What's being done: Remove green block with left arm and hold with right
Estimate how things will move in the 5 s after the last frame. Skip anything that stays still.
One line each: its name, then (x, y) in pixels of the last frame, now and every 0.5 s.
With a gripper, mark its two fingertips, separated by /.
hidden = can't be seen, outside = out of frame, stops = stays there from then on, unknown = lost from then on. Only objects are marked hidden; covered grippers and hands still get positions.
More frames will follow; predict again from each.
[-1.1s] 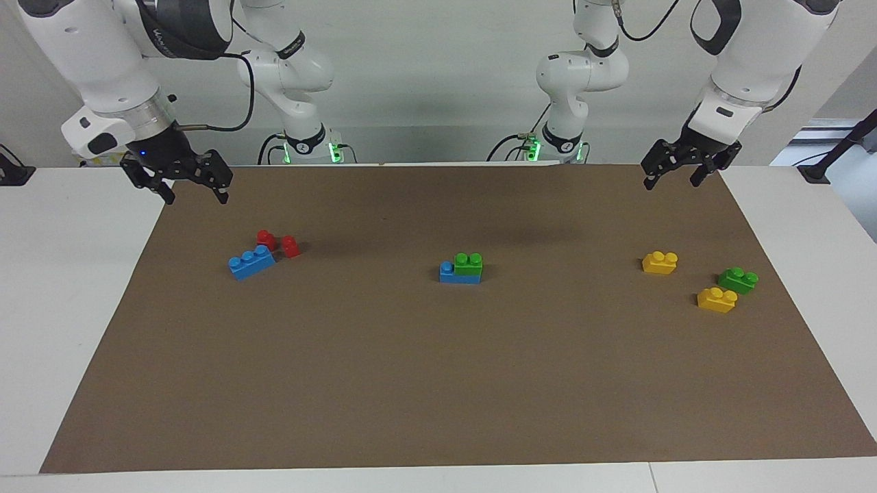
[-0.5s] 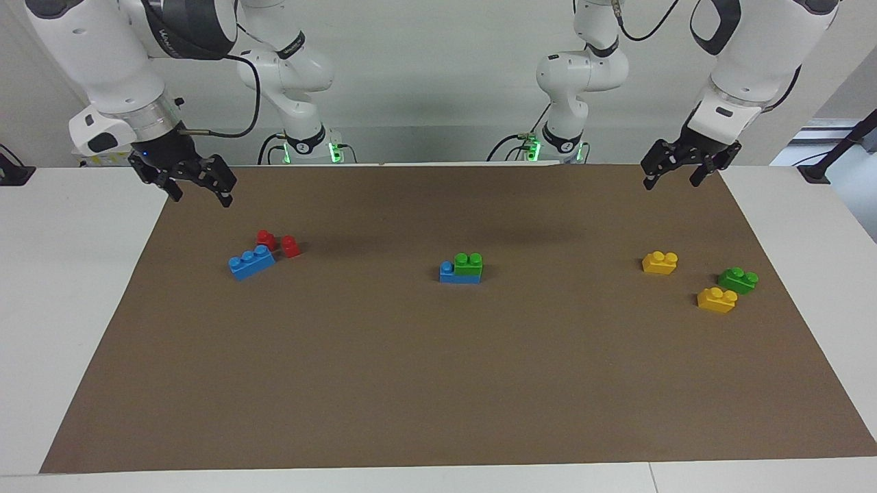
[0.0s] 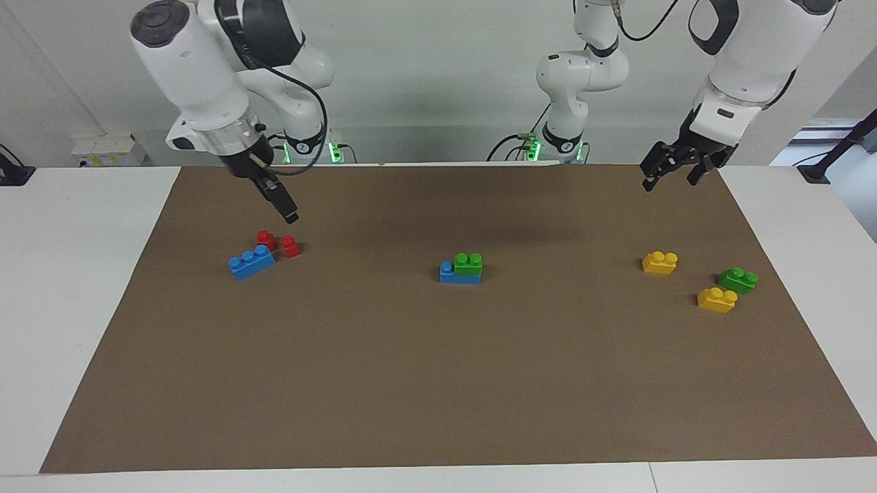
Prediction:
robot's left gripper: (649, 187)/(691, 181) (612, 197)/(645, 180) (557, 213)/(569, 186) (513, 235)/(511, 204) (494, 257)/(487, 227) (485, 264)/(477, 234) (478, 273)/(470, 243) (478, 277)/(469, 247) (478, 278)/(470, 249) (478, 274)/(475, 264) (478, 273)/(475, 262)
robot's right gripper: (269, 194)/(292, 220) (348, 206)/(353, 240) (394, 229)/(394, 262) (415, 241)/(415, 273) (431, 250)/(431, 281) (444, 257)/(444, 286) (447, 265)/(448, 291) (447, 276)/(447, 287) stops

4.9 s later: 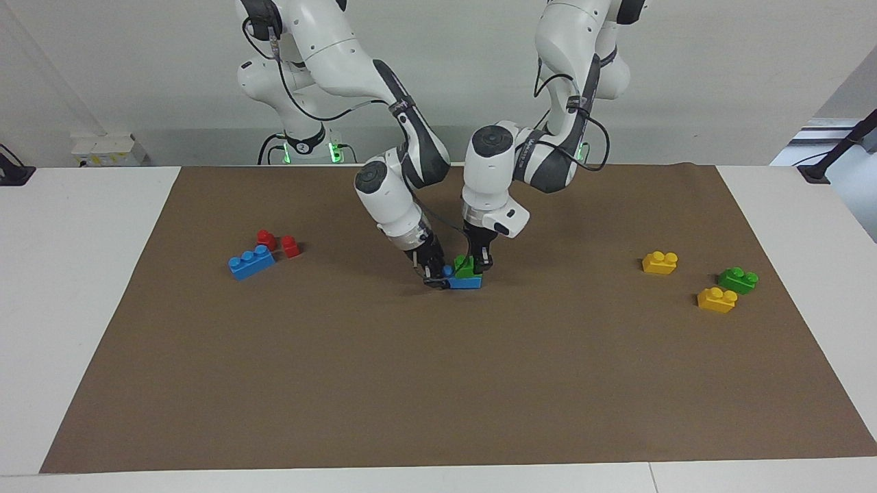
green block: (467, 267) (484, 249) (541, 242) (621, 241) (653, 267) (657, 299) (652, 316) stops
long blue block: (460, 278) (455, 278) (377, 283) (293, 285) (285, 287) stops
robot's left gripper: (478, 274)/(475, 263) (492, 255)/(488, 245) (557, 251)/(553, 239) (634, 250)/(632, 238) (669, 276)/(667, 264) (670, 310)/(669, 298) (665, 326)/(665, 315) (669, 333)/(676, 306) (678, 293)/(700, 270) (674, 233)/(710, 219) (666, 187)/(709, 180)
robot's right gripper: (447, 276)/(447, 287) (445, 278)/(445, 289) (357, 285)/(358, 297) (277, 288)/(277, 300) (273, 291)/(273, 303) (269, 283)/(270, 309) (249, 269)/(253, 299) (211, 224)/(240, 243) (182, 195)/(229, 201) stops

